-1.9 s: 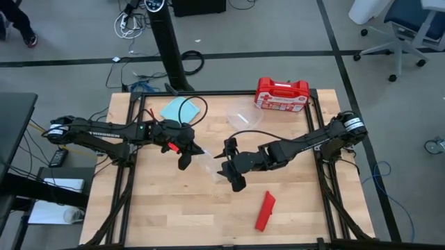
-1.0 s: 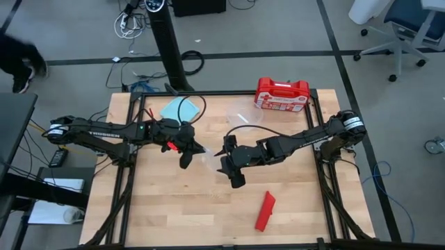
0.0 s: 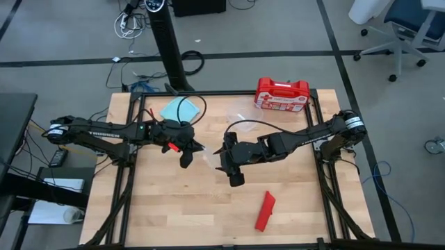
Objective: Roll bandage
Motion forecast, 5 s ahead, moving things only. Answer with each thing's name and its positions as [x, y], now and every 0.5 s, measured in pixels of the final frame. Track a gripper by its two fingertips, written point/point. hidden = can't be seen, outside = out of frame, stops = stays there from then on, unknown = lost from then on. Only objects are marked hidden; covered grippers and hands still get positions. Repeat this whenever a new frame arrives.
clear plastic bag: [214, 158] [216, 153] [216, 153] [216, 152] [216, 152] [216, 152] [216, 151] [216, 151] [216, 150] [214, 146] [211, 138]
robot's left gripper: [205, 148]/[205, 148] [207, 145]/[207, 145] [207, 145]/[207, 145] [207, 144]/[207, 144] [208, 145]/[208, 145] [207, 145]/[207, 145] [207, 145]/[207, 145] [207, 145]/[207, 145] [208, 145]/[208, 145] [209, 144]/[209, 144] [210, 141]/[210, 141]

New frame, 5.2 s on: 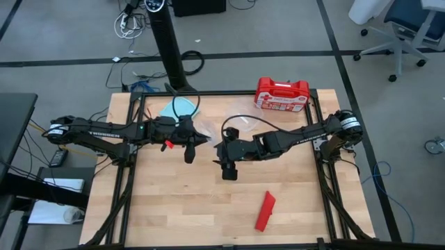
clear plastic bag: [209, 135] [211, 134] [214, 138] [216, 142] [214, 141] [212, 139] [211, 136] [210, 133] [209, 130] [209, 128] [209, 125]
robot's right gripper: [213, 160]/[214, 148] [214, 153]/[216, 141] [218, 153]/[220, 142] [215, 148]/[218, 138] [214, 145]/[218, 135] [214, 147]/[218, 137] [215, 145]/[219, 135] [214, 146]/[218, 136] [215, 140]/[220, 130] stops

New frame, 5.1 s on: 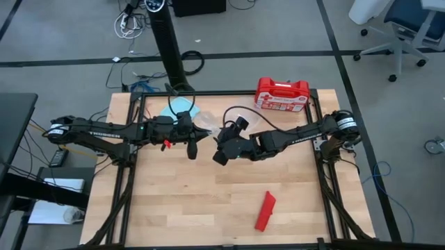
clear plastic bag: [209, 125] [211, 129] [209, 129] [216, 141] [224, 153] [227, 162] [228, 169] [229, 167] stops
robot's left gripper: [211, 132]/[211, 132] [211, 133]/[211, 133] [212, 134]/[212, 134] [213, 140]/[213, 140] [218, 155]/[218, 155] [229, 161]/[229, 161] stops
robot's right gripper: [214, 137]/[219, 129] [213, 136]/[219, 128] [215, 135]/[220, 128] [212, 135]/[217, 128] [224, 159]/[226, 152] [235, 158]/[239, 152] [242, 166]/[245, 160] [244, 169]/[247, 163] [246, 173]/[249, 166] [234, 160]/[237, 154] [227, 169]/[230, 162]

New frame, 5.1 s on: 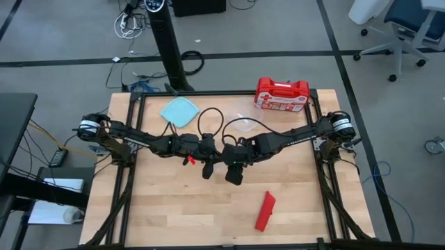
robot's right gripper: [228, 168]/[231, 161] [233, 166]/[235, 159] [238, 161]/[239, 154] [239, 174]/[240, 166] [239, 175]/[241, 167] [233, 176]/[234, 168] [230, 171]/[232, 163] [231, 179]/[231, 171] [226, 173]/[227, 166] [226, 176]/[226, 169] [225, 171]/[226, 163]

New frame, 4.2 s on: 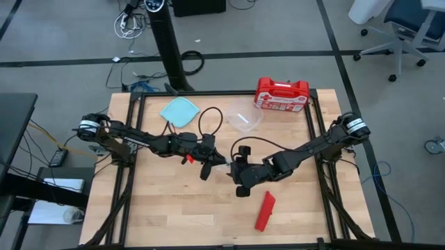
robot's right gripper: [227, 172]/[227, 165] [228, 171]/[229, 163] [227, 169]/[229, 162] [237, 169]/[239, 162] [245, 170]/[246, 162] [241, 172]/[242, 164] [238, 178]/[238, 170] [236, 175]/[238, 167] [233, 170]/[234, 168] [240, 168]/[240, 168] [248, 169]/[248, 169]

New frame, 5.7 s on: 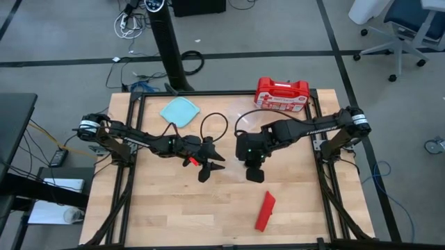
clear plastic bag: [238, 165] [237, 164] [237, 164] [240, 166] [239, 169] [237, 173] [233, 178] [230, 183] stops
robot's left gripper: [225, 161]/[225, 168] [225, 165]/[225, 165] [231, 166]/[231, 166] [233, 170]/[233, 170] [231, 171]/[231, 171] [229, 175]/[229, 175] [221, 182]/[221, 182] [216, 187]/[216, 187] stops
robot's right gripper: [245, 167]/[245, 167] [243, 165]/[243, 165] [242, 165]/[242, 163] [247, 161]/[248, 158] [242, 158]/[243, 155] [243, 165]/[242, 161] [248, 177]/[245, 165] [243, 184]/[238, 170] [243, 186]/[239, 172] [243, 182]/[241, 168] [242, 186]/[239, 172]

